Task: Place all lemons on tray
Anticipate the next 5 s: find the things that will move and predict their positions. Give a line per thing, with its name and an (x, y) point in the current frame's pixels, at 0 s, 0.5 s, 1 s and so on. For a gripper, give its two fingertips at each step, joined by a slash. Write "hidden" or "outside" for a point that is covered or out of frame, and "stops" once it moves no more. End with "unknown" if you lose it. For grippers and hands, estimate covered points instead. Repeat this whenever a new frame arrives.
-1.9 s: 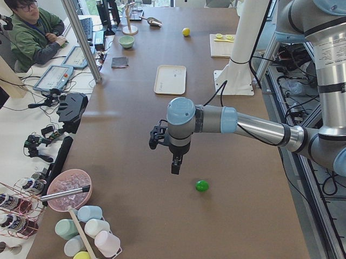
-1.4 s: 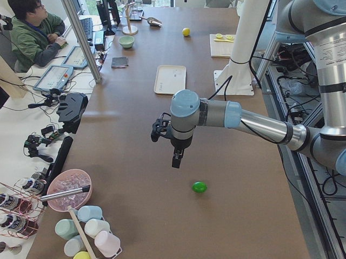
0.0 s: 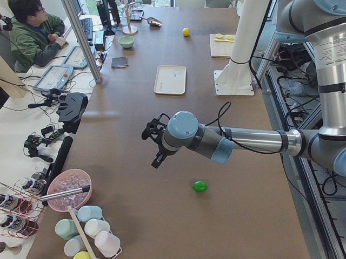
robot's left gripper: (157, 164)/(168, 148) (170, 184)/(176, 165) (175, 194)/(180, 175) (176, 195)/(181, 177) (187, 199)/(192, 181) (192, 201)/(197, 184) (195, 194)/(199, 178) (199, 199)/(203, 182) (197, 196)/(201, 180) (197, 190)/(199, 181) (192, 173)/(194, 164)
robot's right gripper: outside (177, 4)/outside stops

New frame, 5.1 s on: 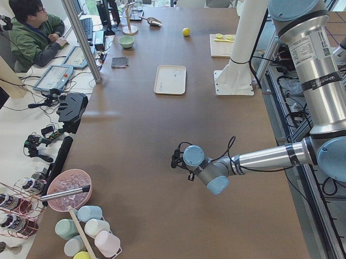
robot's left gripper: (190, 169)/(193, 161) (168, 134)/(170, 126) (153, 94)/(155, 87) (161, 81)/(162, 75) (165, 83)/(166, 76) (166, 79)/(169, 68) (164, 78)/(166, 67) (158, 86)/(161, 75) (156, 88)/(160, 76) (148, 104)/(154, 92) (146, 113)/(153, 101)
robot's right gripper: (176, 5)/(176, 1) (176, 6)/(176, 1) (177, 6)/(177, 2) (177, 6)/(177, 2) (177, 6)/(177, 2) (177, 6)/(176, 2) (177, 9)/(177, 5) (179, 20)/(178, 15) (178, 21)/(175, 16) (183, 22)/(177, 17) (191, 29)/(183, 25)

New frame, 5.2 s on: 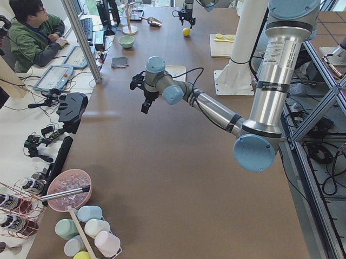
yellow lemon: (186, 32) (186, 32) (186, 32) (185, 33) (182, 37) (180, 49) (178, 61) (177, 67) (177, 71) (176, 73) (176, 73)
robot's left gripper: (146, 114)/(153, 102) (147, 116)/(154, 104) (148, 116)/(155, 105) (148, 116)/(154, 105) (148, 117)/(155, 105) (148, 117)/(155, 105) (148, 117)/(155, 105) (148, 117)/(155, 105) (149, 116)/(156, 104) (144, 119)/(151, 107) (129, 140)/(139, 126)
robot's right gripper: (192, 30)/(184, 27) (191, 33)/(183, 30) (191, 34)/(184, 31) (190, 35)/(185, 32) (187, 41)/(184, 38) (185, 56)/(183, 53) (183, 68)/(182, 64) (177, 72)/(177, 68) (171, 66)/(172, 60) (162, 50)/(162, 45) (164, 28)/(162, 23)

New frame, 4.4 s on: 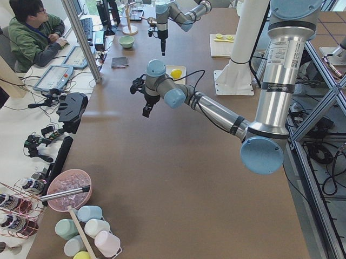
robot's left gripper: (146, 117)/(153, 105) (132, 133)/(141, 120) (127, 166)/(138, 149) (147, 204)/(156, 183) (157, 211)/(164, 188) (160, 213)/(166, 191) (162, 215)/(167, 192) (158, 211)/(165, 189) (155, 199)/(159, 179) (159, 190)/(163, 170) (162, 188)/(166, 168)
robot's right gripper: (164, 55)/(164, 49) (163, 33)/(161, 29) (168, 8)/(166, 4) outside (186, 4)/outside (183, 5)/(183, 1) (180, 6)/(180, 2) stops

